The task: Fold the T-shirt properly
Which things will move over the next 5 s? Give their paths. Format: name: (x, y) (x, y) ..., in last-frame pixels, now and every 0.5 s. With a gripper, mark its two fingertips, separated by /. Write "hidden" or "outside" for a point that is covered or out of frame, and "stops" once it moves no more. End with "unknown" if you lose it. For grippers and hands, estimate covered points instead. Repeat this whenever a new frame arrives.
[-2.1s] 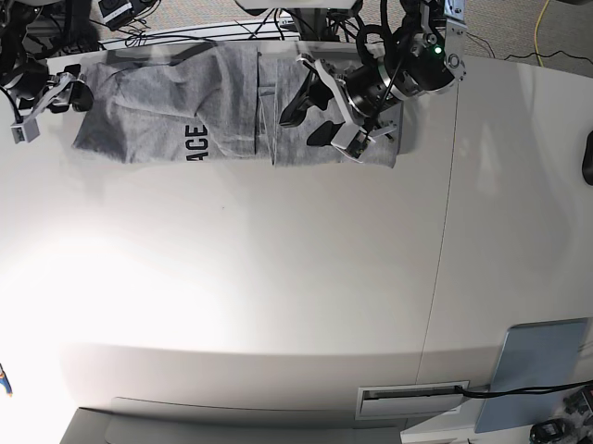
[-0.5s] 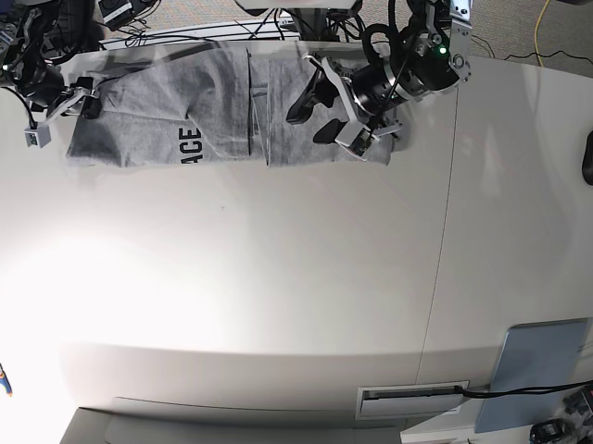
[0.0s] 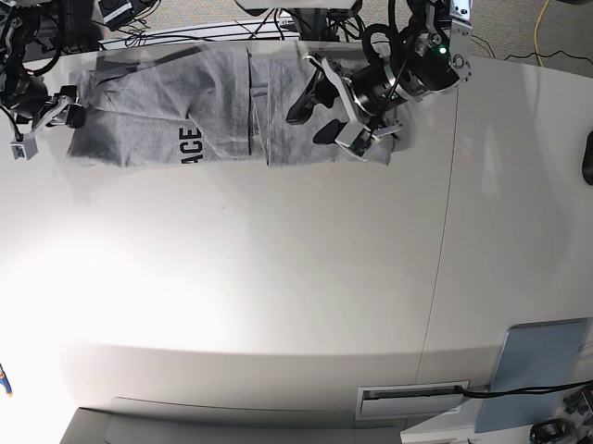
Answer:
grey T-shirt with black lettering: (233, 109) (233, 109) (225, 110) (216, 111) (227, 116) (241, 123) (250, 128) (255, 130) (258, 130) (262, 128) (267, 130)
robot's left gripper: (317, 141)/(293, 123) (317, 141)/(293, 123) (317, 141)/(293, 122) (340, 145)/(315, 128) (395, 140)/(369, 130) (348, 128)/(326, 115) (331, 153)/(309, 140) (353, 182)/(330, 168) (410, 161)/(387, 152) (408, 150)/(386, 140) (405, 152)/(384, 143)
robot's right gripper: (87, 114)/(66, 115) (92, 113)/(71, 113) (118, 112)/(102, 112) (89, 121)/(86, 121) (117, 158)/(113, 159) (218, 150)/(214, 152) (278, 125)/(274, 128) (279, 131)/(276, 133) (303, 129)/(299, 132) (334, 113)/(309, 138) (292, 142)/(264, 163)

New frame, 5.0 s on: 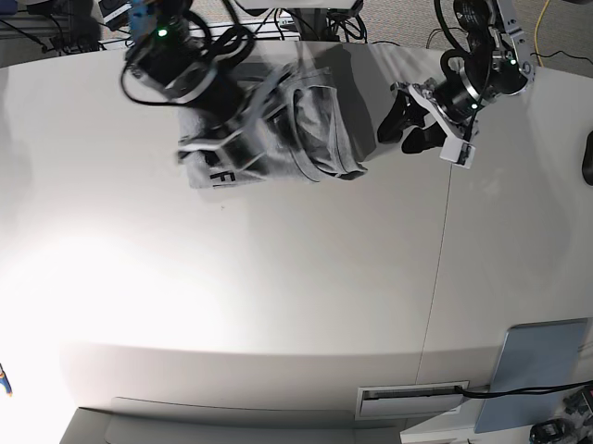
grey T-shirt with black lettering: (267, 130) (267, 130) (273, 134) (292, 160) (312, 197) (315, 203) (315, 203) (316, 203) (324, 205) stops
robot's left gripper: (405, 152)/(384, 143) (330, 132)/(329, 131) (306, 91)/(306, 90) (367, 157)/(366, 156) (378, 219)/(377, 218) (371, 217)/(370, 216) (367, 170)/(366, 170) (392, 186)/(391, 186) (396, 262)/(395, 262) (391, 239)/(390, 239) (432, 132)/(431, 131)
robot's right gripper: (292, 142)/(264, 163) (201, 189)/(201, 189) (210, 189)/(209, 189) (207, 173)/(207, 173) (217, 159)/(217, 159) (189, 194)/(189, 194) (188, 217)/(187, 217) (231, 188)/(230, 188) (241, 144)/(241, 145) (196, 157)/(195, 157) (104, 91)/(104, 91)

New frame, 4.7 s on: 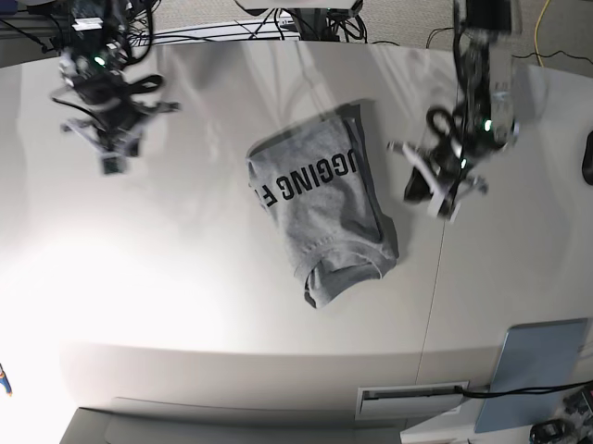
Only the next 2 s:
robot's left gripper: (410, 204)/(409, 203) (443, 69)/(442, 68) outside outside outside
robot's right gripper: (143, 146)/(142, 147) (101, 38)/(100, 38) outside outside outside

